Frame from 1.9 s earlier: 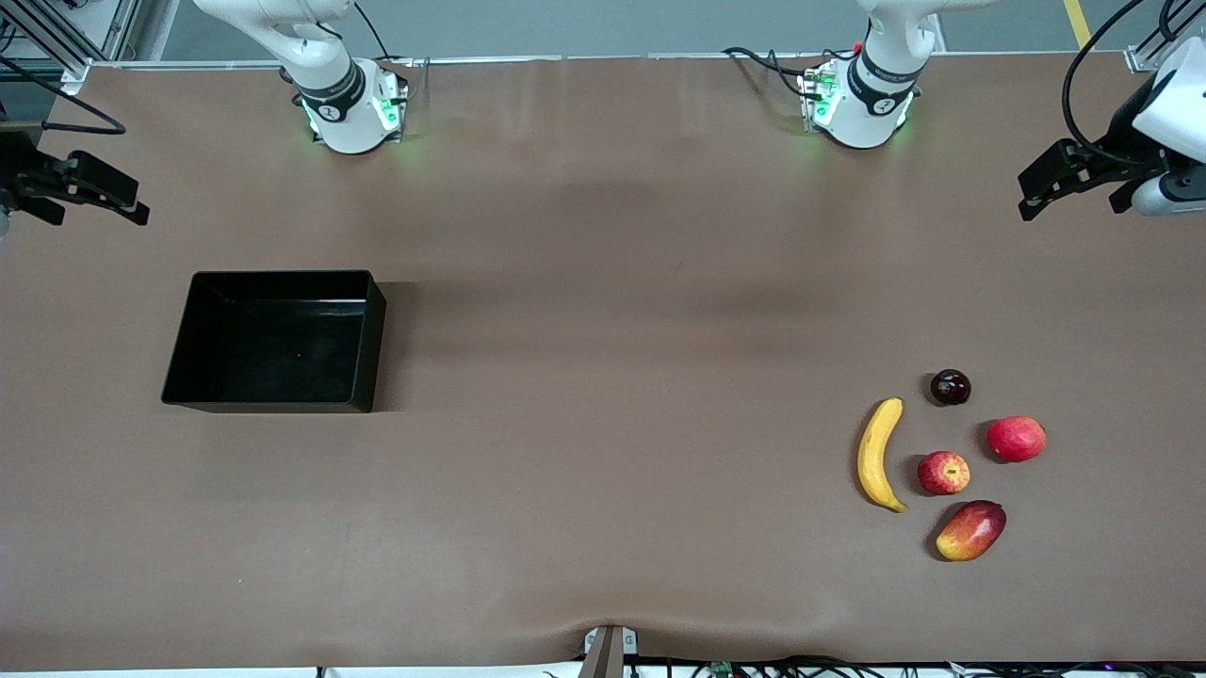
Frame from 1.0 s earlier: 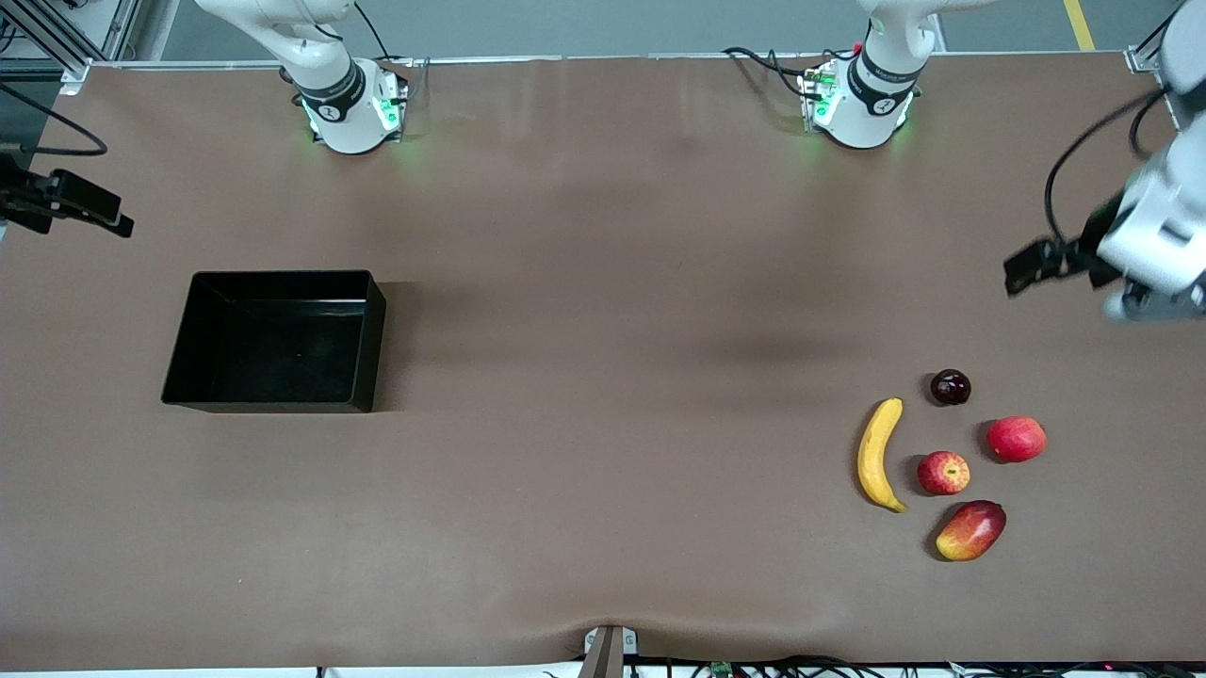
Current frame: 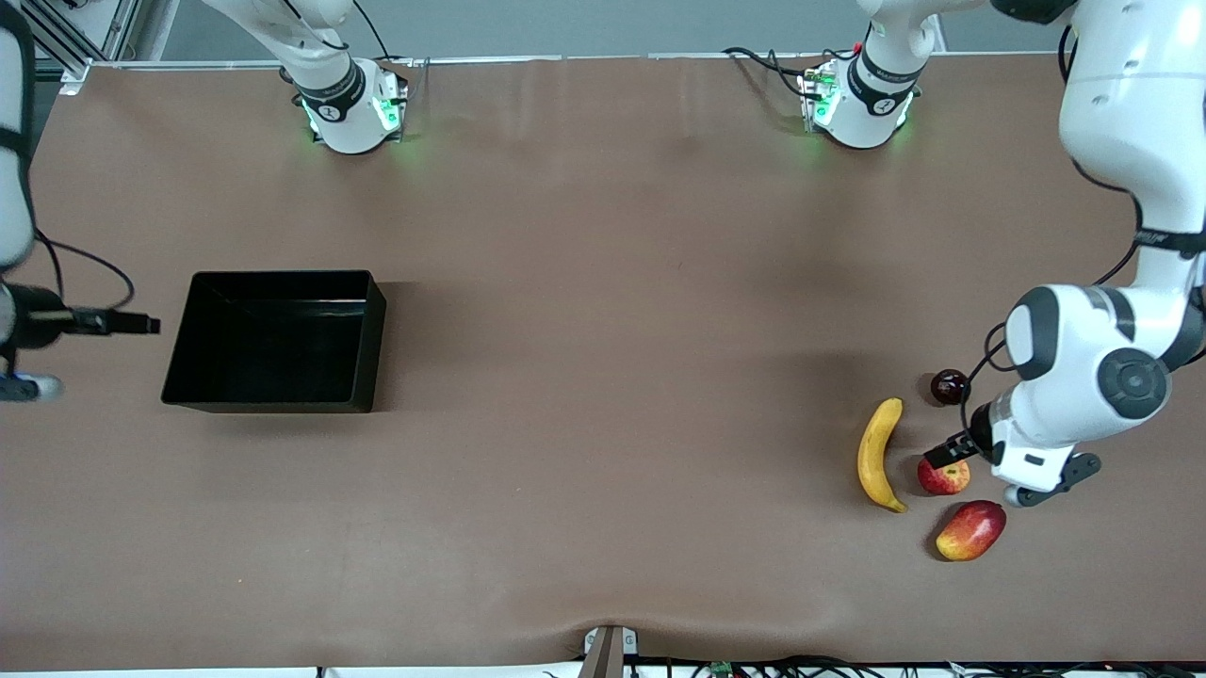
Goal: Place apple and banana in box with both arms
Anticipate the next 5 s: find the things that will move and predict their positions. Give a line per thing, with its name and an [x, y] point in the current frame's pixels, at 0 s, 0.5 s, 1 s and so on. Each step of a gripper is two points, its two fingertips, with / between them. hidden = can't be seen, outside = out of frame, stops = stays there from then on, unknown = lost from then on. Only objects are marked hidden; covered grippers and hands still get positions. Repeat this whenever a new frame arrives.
black box: [275, 341] [275, 341] [275, 341] [277, 336] [285, 319] [361, 322] [463, 333] [571, 345] [668, 357] stops
red-yellow apple: [944, 473] [944, 473] [944, 473] [955, 470] [946, 436] [933, 413] [901, 400] [861, 390] [816, 378] [737, 360] hidden
robot's left gripper: [933, 459]/[978, 434] [932, 477]/[976, 452] [929, 484]/[966, 465] [940, 486]/[973, 470] [931, 448]/[970, 433] [913, 421]/[955, 407] [902, 411]/[945, 398] [881, 405]/[922, 390] [798, 394]/[835, 376] [710, 378]/[744, 361] [677, 363]/[710, 349]
robot's right gripper: [97, 324]/[155, 326] [126, 350]/[176, 350] [159, 341]/[196, 340] [191, 333]/[196, 332] [201, 322]/[203, 322] [251, 327]/[253, 327] [391, 331]/[394, 330] [527, 335]/[530, 335] [577, 343]/[580, 343] [562, 354]/[594, 354] [461, 368]/[515, 375]

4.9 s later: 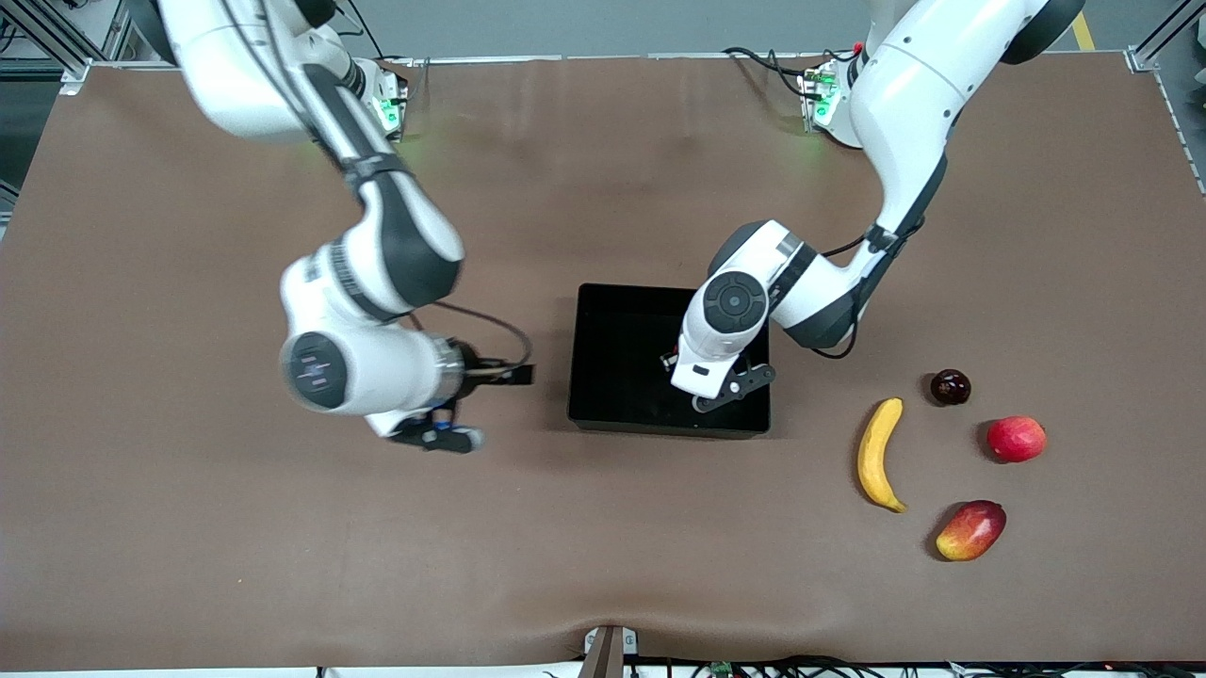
yellow banana: [878, 454] [878, 454] [878, 454] [878, 454] [878, 454] [878, 454] [878, 454] [878, 454] [878, 454] [871, 449] [840, 431]
robot's left gripper: [678, 365]/[711, 350] [682, 353]/[713, 340] [682, 352]/[714, 339] [689, 345]/[721, 332] [688, 348]/[728, 331] [714, 366]/[766, 345] [825, 409]/[886, 403] [837, 445]/[886, 449] [849, 460]/[892, 467] [860, 457]/[882, 460] [858, 450]/[881, 455]
robot's right gripper: [472, 366]/[526, 372] [326, 366]/[383, 380] [152, 341]/[223, 332] [69, 249]/[146, 241] [94, 215]/[168, 207] [64, 219]/[143, 212] [49, 221]/[132, 217] stops

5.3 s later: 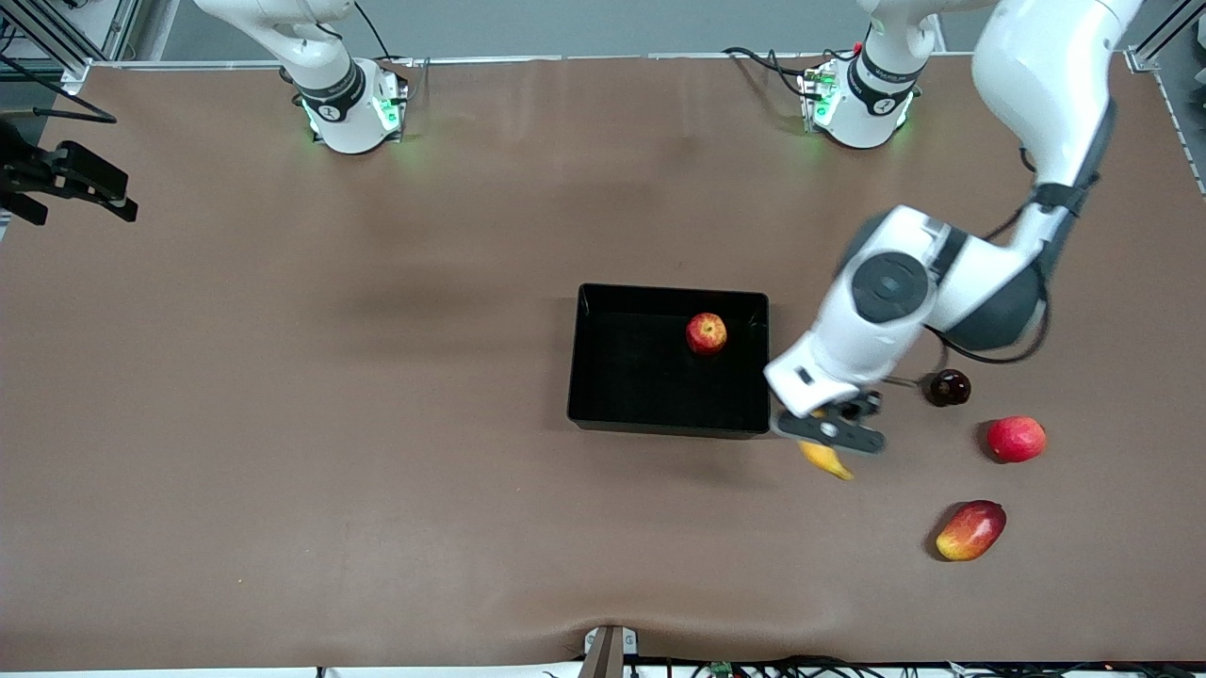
yellow banana: [822, 420] [721, 381] [664, 373] [646, 371] stops
robot's left gripper: [799, 412]/[822, 418] [691, 374]/[714, 377] [641, 371]/[662, 375] [621, 373]/[641, 375] [611, 365]/[630, 368] [614, 365]/[633, 367] [611, 381]/[662, 385] [735, 401]/[803, 391] [828, 399]/[896, 379] [915, 367]/[987, 343] [988, 338]/[1070, 323]

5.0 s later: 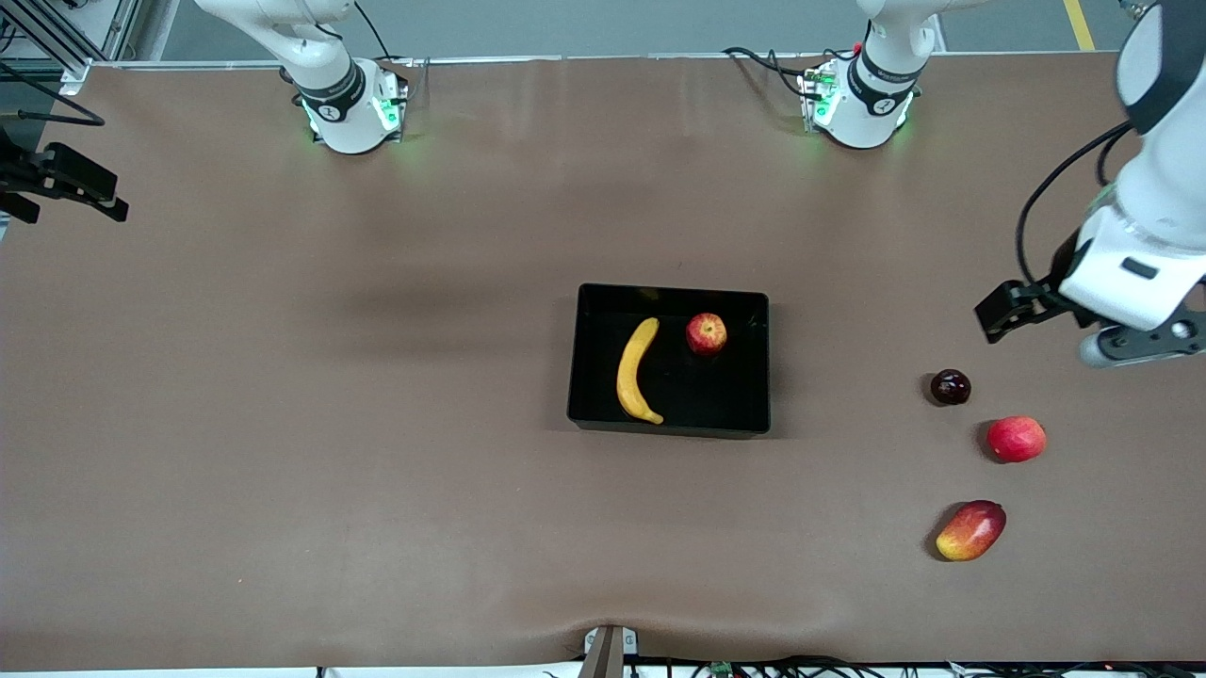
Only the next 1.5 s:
robot's left gripper: [991, 336]/[1073, 322] [1024, 283]/[1108, 275] [1021, 257]/[1105, 250] [1006, 249]/[1089, 246]

